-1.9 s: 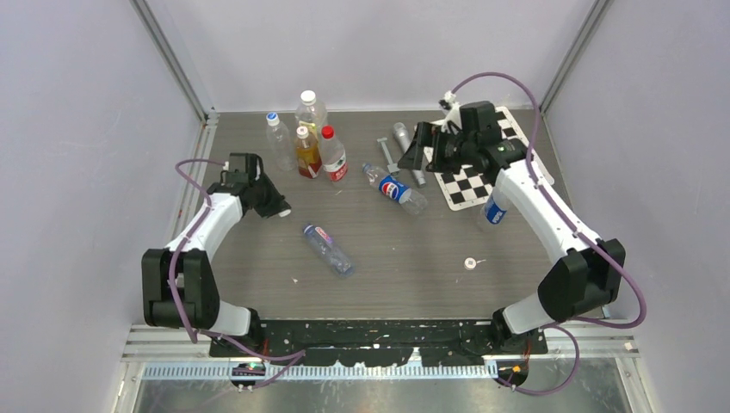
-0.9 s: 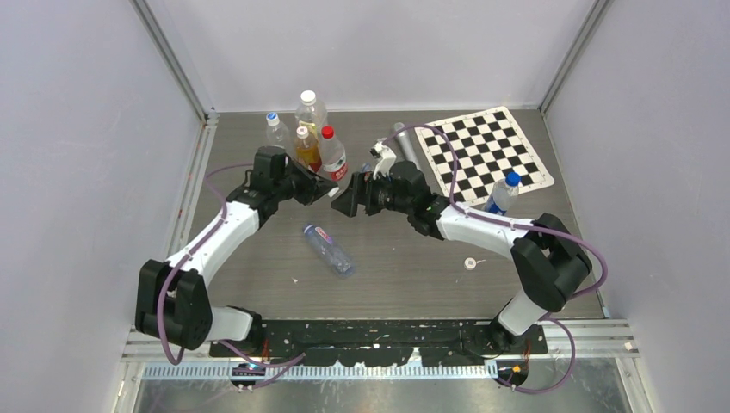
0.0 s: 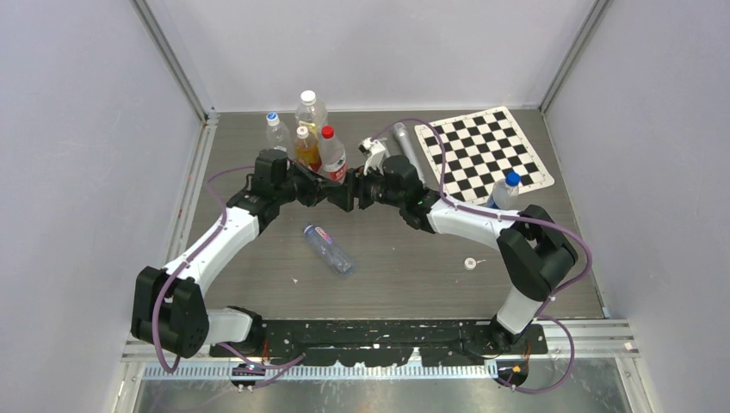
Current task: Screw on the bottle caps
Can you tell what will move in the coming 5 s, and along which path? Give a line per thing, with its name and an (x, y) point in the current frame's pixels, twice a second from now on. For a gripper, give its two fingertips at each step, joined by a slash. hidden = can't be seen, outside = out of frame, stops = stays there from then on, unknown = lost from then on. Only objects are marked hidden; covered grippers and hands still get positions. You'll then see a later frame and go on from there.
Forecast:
clear bottle with purple label: (327, 249) (327, 249) (327, 249) (327, 249) (327, 249) (327, 249) (327, 249) (327, 249) (328, 255) (325, 256) (324, 229)
robot's left gripper: (339, 185)/(340, 185) (342, 186)/(342, 186) (327, 197)/(342, 180) (274, 200)/(307, 189) (260, 210)/(296, 204) (260, 216)/(296, 212) (274, 224)/(309, 220) (297, 247)/(327, 232) (309, 263)/(337, 245) (312, 260)/(329, 250) (313, 233)/(330, 231)
robot's right gripper: (329, 198)/(343, 191) (333, 199)/(341, 194) (353, 215)/(361, 210) (401, 255)/(411, 250) (409, 265)/(418, 258) (402, 264)/(419, 252) (391, 243)/(417, 230) (399, 230)/(433, 224) (406, 226)/(439, 220) (403, 229)/(435, 225) (401, 242)/(430, 242)

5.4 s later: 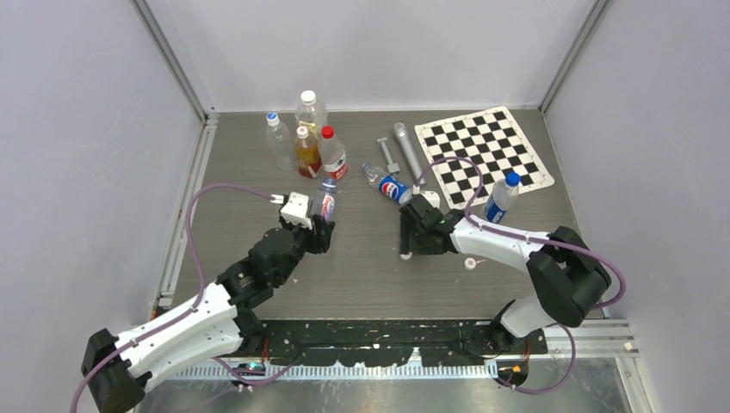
white bottle cap: (405, 253) (405, 253) (405, 254) (405, 254) (405, 234) (402, 215) (399, 212) (401, 217) stops
clear bottle with purple label: (324, 208) (334, 212) (339, 216) (342, 219) (348, 228) (360, 230) (368, 230) (371, 233) (373, 236) stops
robot's left gripper: (314, 216)/(332, 221) (321, 213)/(337, 224) (326, 216)/(342, 228) (329, 217)/(343, 230) (335, 225)/(348, 239) (352, 226)/(362, 243) (363, 222)/(373, 240) (369, 222)/(377, 240) (372, 227)/(380, 245) stops
robot's right gripper: (404, 249)/(425, 250) (401, 248)/(418, 248) (400, 248)/(414, 248) (401, 252)/(412, 252) (401, 231)/(412, 231) (402, 195)/(410, 195) (395, 206)/(400, 206) (396, 213)/(402, 212) stops

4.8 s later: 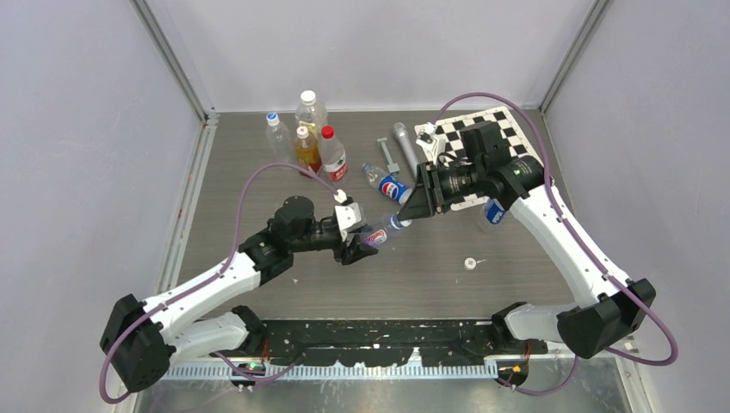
white bottle cap: (404, 220) (400, 215) (400, 212) (399, 208) (399, 209) (400, 210) (400, 210) (400, 219) (400, 246) (402, 261) (403, 261)
clear bottle with purple label: (378, 235) (375, 231) (375, 228) (374, 225) (375, 226) (375, 227) (375, 227) (370, 227) (351, 223) (341, 221) (341, 225)
robot's left gripper: (373, 231)/(378, 249) (371, 229)/(376, 247) (369, 227)/(375, 244) (369, 223)/(375, 240) (369, 223)/(375, 240) (370, 226)/(376, 243) (371, 227)/(376, 244) (364, 223)/(371, 239) (333, 220)/(344, 234) (325, 221)/(336, 237) (325, 222)/(335, 239)
robot's right gripper: (398, 217)/(404, 215) (394, 211)/(400, 209) (395, 209)/(400, 207) (394, 202)/(399, 199) (394, 204)/(399, 202) (395, 206)/(400, 203) (395, 205)/(400, 203) (397, 207)/(403, 206) (397, 230)/(407, 227) (396, 260)/(405, 256) (397, 264)/(412, 257)

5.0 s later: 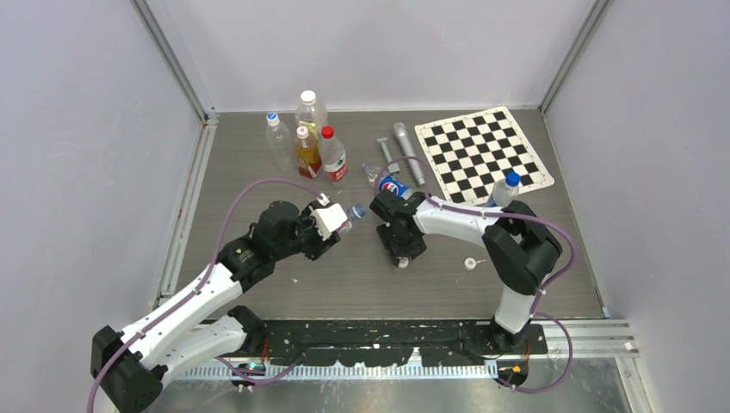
white bottle cap: (403, 261) (403, 261) (403, 255) (400, 224) (394, 228) stops
clear bottle with purple label: (341, 225) (342, 227) (341, 229) (348, 237) (360, 238) stops
robot's left gripper: (325, 222)/(335, 238) (324, 224)/(334, 241) (326, 225)/(335, 242) (337, 231)/(343, 249) (352, 230)/(355, 250) (355, 230)/(358, 250) (356, 232)/(359, 251) (357, 233)/(360, 252) (359, 237)/(361, 256) stops
robot's right gripper: (397, 264)/(412, 257) (398, 266)/(409, 261) (399, 258)/(408, 253) (401, 229)/(408, 222) (396, 234)/(400, 225) (389, 235)/(393, 226) stops

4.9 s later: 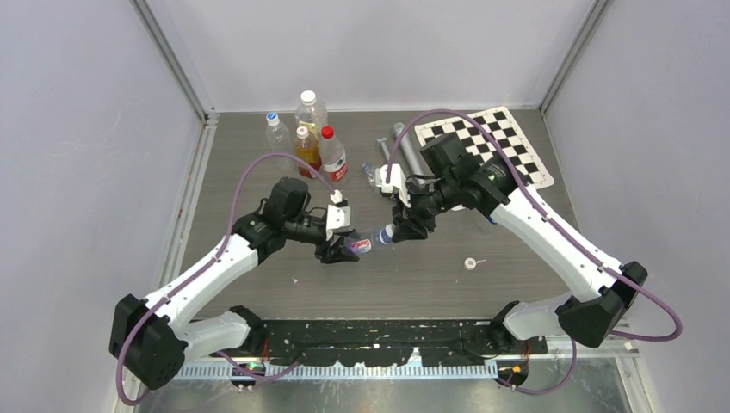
white bottle cap: (390, 232) (390, 232) (389, 227) (391, 229) (403, 248) (403, 259) (403, 259) hidden hidden hidden hidden
clear bottle with purple label: (363, 243) (363, 242) (362, 240) (350, 231) (332, 225) (333, 223) (333, 224) (336, 225) stops
robot's left gripper: (361, 239)/(360, 258) (360, 240)/(359, 258) (359, 239)/(359, 256) (342, 225)/(346, 243) (319, 222)/(328, 238) (321, 219)/(330, 235) stops
robot's right gripper: (393, 238)/(392, 227) (393, 239)/(391, 226) (392, 236)/(390, 223) (389, 229)/(393, 219) (399, 251)/(409, 247) (396, 261)/(410, 258) (395, 263)/(412, 254) (399, 264)/(410, 251) (400, 265)/(408, 253) (400, 264)/(406, 254) (398, 259)/(403, 250)

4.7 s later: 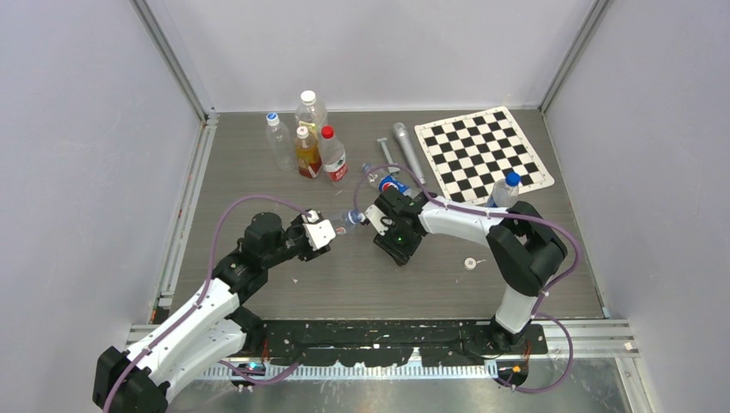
white bottle cap: hidden hidden hidden (373, 217) (374, 218) (376, 216) (378, 214) (378, 207) (379, 196) (378, 183) (378, 176)
clear bottle with purple label: (336, 227) (340, 228) (344, 229) (347, 230) (349, 232) (352, 231) (355, 228) (358, 223) (362, 215) (363, 206) (365, 202)
robot's left gripper: (323, 221)/(331, 237) (329, 224)/(336, 242) (337, 224)/(343, 242) (343, 223)/(349, 241) (345, 225)/(351, 243) (351, 230)/(355, 248) (355, 222)/(359, 240) (357, 216)/(362, 234) (360, 211)/(367, 227) (363, 205)/(371, 219) (367, 201)/(375, 214)
robot's right gripper: (400, 263)/(405, 254) (391, 240)/(397, 232) (380, 224)/(385, 215) (374, 222)/(378, 213) (374, 223)/(378, 214) (380, 227)/(383, 218) (376, 227)/(381, 216) (375, 224)/(383, 209) (379, 216)/(392, 198) (390, 185)/(405, 174) (385, 161)/(396, 157)

